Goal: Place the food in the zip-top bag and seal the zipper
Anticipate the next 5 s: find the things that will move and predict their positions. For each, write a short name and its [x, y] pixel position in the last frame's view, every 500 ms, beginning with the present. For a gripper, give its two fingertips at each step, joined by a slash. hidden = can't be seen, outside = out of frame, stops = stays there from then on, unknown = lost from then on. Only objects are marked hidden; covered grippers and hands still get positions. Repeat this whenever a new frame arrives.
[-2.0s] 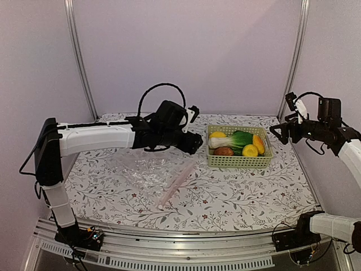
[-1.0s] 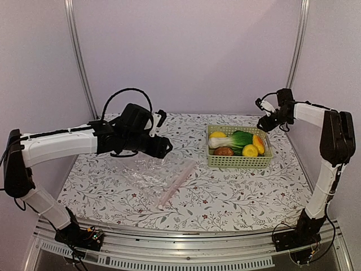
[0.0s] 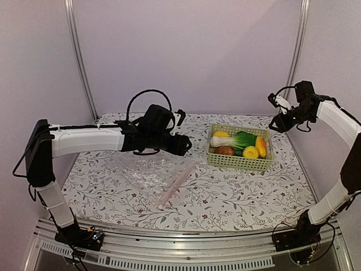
clear zip-top bag: [153, 174] [153, 174] [153, 174] [153, 174] [153, 174] [153, 173] [155, 158] [161, 140] stops
green plastic basket: [240, 147] [240, 147] [239, 148] [239, 145] [247, 154] [248, 155] stops
bok choy: [236, 141] [236, 141] [235, 141] [242, 138] [251, 148] [252, 149] [252, 149] [252, 149] [252, 149] [253, 148] [256, 124]
orange mango: [261, 147] [261, 147] [260, 148] [258, 154] [264, 167] [265, 168] [265, 168] [265, 168] [266, 168] [269, 168] [273, 161]
yellow apple: [250, 153] [250, 153] [249, 154] [237, 149] [241, 159] [241, 160] [241, 160] [241, 160] [242, 161] [245, 162] [246, 161]
brown potato: [225, 152] [225, 152] [223, 151] [223, 139] [231, 148] [231, 148] stops
yellow lemon: [221, 137] [221, 137] [221, 137] [235, 129] [245, 138] stops
green cucumber: [240, 151] [240, 151] [239, 152] [238, 150] [244, 160] [244, 161] [244, 161] [244, 161] [245, 162] [247, 162] [254, 158]
robot's left gripper: [177, 142]/[191, 146] [168, 145]/[182, 150] [167, 149]/[181, 155] [169, 153]/[183, 159] [172, 170]/[186, 181] [167, 173]/[174, 180] [168, 156]/[168, 156] [171, 135]/[171, 135] [172, 136]/[172, 136] [172, 136]/[172, 136] [173, 133]/[173, 133]
robot's right gripper: [270, 128]/[278, 123] [256, 124]/[261, 120] [255, 132]/[258, 130] [266, 142]/[267, 141] [274, 158]/[278, 157] [275, 153]/[281, 151] [267, 143]/[274, 139] [259, 146]/[266, 141] [255, 155]/[265, 149] [255, 156]/[261, 153] [262, 129]/[263, 128]

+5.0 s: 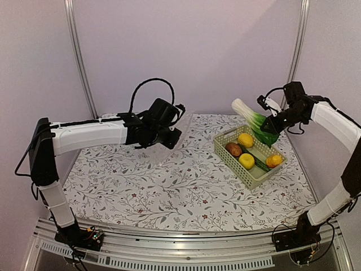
clear zip-top bag: [161, 139] [166, 131] [176, 125] [185, 126] [190, 131] [192, 135] [189, 139] [178, 135] [168, 123] [170, 133] [171, 138]
bok choy: [258, 123] [235, 137] [227, 147] [223, 145] [222, 143] [217, 138] [208, 141] [188, 144] [167, 137] [172, 146] [173, 147]
robot's left gripper: [172, 134]/[172, 134] [176, 126]/[176, 126] [184, 121]/[184, 121] [190, 122]/[190, 122] [196, 130]/[196, 130] [207, 130]/[207, 130] [212, 132]/[212, 132] [184, 114]/[184, 114] [162, 104]/[162, 104] [167, 113]/[167, 113] [170, 117]/[176, 118]
robot's right gripper: [262, 129]/[264, 128] [240, 143]/[241, 142] [231, 151]/[231, 151] [226, 146]/[227, 146] [228, 142]/[228, 143] [221, 132]/[222, 134] [213, 125]/[216, 131] [224, 102]/[229, 109] [231, 112]/[236, 113] [190, 135]/[195, 132] [190, 131]/[190, 131]

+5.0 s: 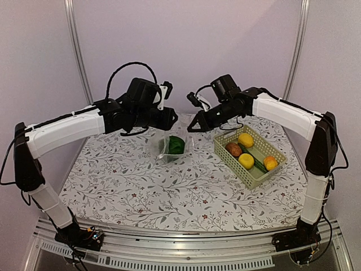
clear zip-top bag: [171, 139] [172, 142] [174, 139] [174, 140] [173, 141] [171, 143] [171, 143] [171, 142] [177, 139] [180, 135] [187, 139]
bok choy: [173, 147] [173, 150] [174, 147] [174, 149] [173, 150] [171, 152] [171, 153] [171, 152] [177, 149] [181, 146] [183, 150]
orange mango: [270, 163] [270, 163] [270, 163] [270, 163] [270, 163] [270, 163] [270, 161] [266, 148] [241, 122] [210, 139] [203, 138]
robot's left gripper: [169, 117]/[177, 119] [164, 132]/[177, 136] [168, 138]/[168, 138] [167, 130]/[167, 130] [167, 131]/[167, 131] [166, 134]/[166, 134] [166, 135]/[166, 135] [165, 134]/[165, 134] [173, 129]/[173, 129] [185, 124]/[185, 124] [194, 130]/[194, 130]
robot's right gripper: [190, 130]/[190, 130] [190, 129]/[190, 129] [193, 125]/[193, 125] [212, 118]/[217, 115] [255, 140]/[262, 135] [264, 162]/[274, 154] [267, 169]/[278, 162] [270, 157]/[277, 152] [247, 131]/[252, 127] [220, 145]/[221, 143] [209, 142]/[213, 142]

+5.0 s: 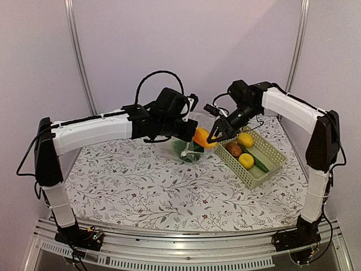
clear zip-top bag: [187, 139] [187, 142] [184, 139] [183, 141] [183, 142] [183, 142] [183, 146] [181, 145] [175, 140] [168, 135] [165, 142]
bok choy: [183, 150] [181, 153] [181, 152] [181, 155] [181, 156] [182, 158] [180, 160] [176, 158] [168, 154] [160, 150] [158, 154]
orange mango: [203, 138] [203, 143] [199, 138] [197, 142] [198, 145] [198, 147] [198, 152] [195, 152] [187, 150] [178, 148] [174, 154]
robot's left gripper: [194, 130]/[194, 130] [198, 133]/[198, 133] [175, 115]/[175, 115] [180, 124]/[180, 124] [185, 126]/[185, 126] [185, 125]/[185, 125] [171, 124]/[181, 128] [174, 127]/[175, 128] [165, 104]/[165, 104] [162, 114]/[162, 114] [160, 125]/[160, 125]
robot's right gripper: [209, 142]/[213, 142] [205, 133]/[213, 134] [239, 120]/[244, 118] [213, 145]/[214, 138] [195, 159]/[195, 147] [189, 167]/[188, 158] [186, 157]/[186, 157] [184, 152]/[184, 151] [203, 116]/[205, 103] [248, 129]/[254, 124] [242, 144]/[250, 140]

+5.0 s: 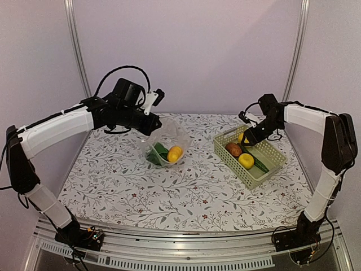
clear zip-top bag: [165, 142] [165, 143] [165, 142] [164, 142] [165, 142] [165, 143] [172, 143] [190, 143] [198, 142] [196, 144] [195, 145]
bok choy: [158, 154] [157, 155] [158, 154] [157, 153] [158, 154] [158, 154] [165, 155] [182, 158] [193, 159] [192, 159] [189, 161]
orange mango: [174, 154] [174, 155] [174, 154] [173, 153] [174, 154] [175, 154] [181, 155] [199, 155] [211, 157] [209, 155] [206, 157]
yellow apple: [246, 161] [246, 161] [246, 161] [246, 161] [244, 160] [244, 156] [238, 144] [222, 122] [206, 130] [196, 145] [195, 149]
robot's left gripper: [160, 125]/[160, 125] [158, 124]/[158, 124] [158, 123]/[158, 123] [159, 123]/[159, 123] [160, 125]/[160, 125] [161, 126]/[161, 126] [166, 125]/[166, 125] [190, 122]/[190, 122] [194, 119]/[194, 119] [194, 122]/[194, 122] [193, 124]/[193, 124]
robot's right gripper: [242, 144]/[250, 140] [247, 152]/[254, 147] [246, 151]/[253, 144] [244, 163]/[252, 155] [243, 166]/[251, 159] [240, 162]/[248, 154] [245, 140]/[252, 133] [223, 128]/[226, 117] [209, 136]/[213, 124] [205, 144]/[210, 128] [204, 167]/[204, 149]

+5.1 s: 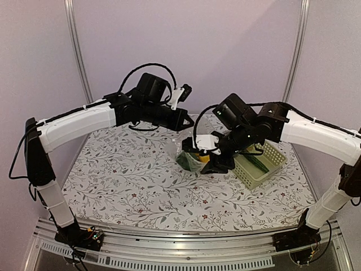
clear zip-top bag: [195, 146] [194, 146] [192, 145] [192, 143] [189, 138] [179, 133] [175, 136] stops
bok choy: [188, 161] [186, 160] [186, 160] [186, 157] [182, 151] [169, 147] [165, 151] stops
orange mango: [206, 157] [204, 160] [204, 161] [206, 159] [202, 156] [189, 155] [183, 153] stops
yellow apple: [195, 151] [194, 152] [194, 152] [196, 152] [194, 151] [183, 149] [176, 143] stops
brown potato: [232, 147] [232, 147] [232, 147] [232, 147] [232, 147] [232, 147] [232, 147] [232, 147] [232, 147] [234, 138] [239, 121]
robot's left gripper: [193, 124]/[193, 124] [183, 123]/[188, 124] [168, 125]/[175, 128] [178, 129]/[179, 129] [177, 117]/[177, 117] [163, 111]/[163, 111] [158, 120]/[158, 120] stops
robot's right gripper: [202, 172]/[201, 155] [199, 161]/[199, 160] [199, 155]/[199, 155] [198, 151]/[198, 151] [202, 133]/[202, 128] [239, 106]/[241, 100] [238, 139]/[245, 134] [231, 142]/[242, 137] [226, 148]/[237, 144] [229, 149]/[237, 147] [233, 123]/[241, 119]

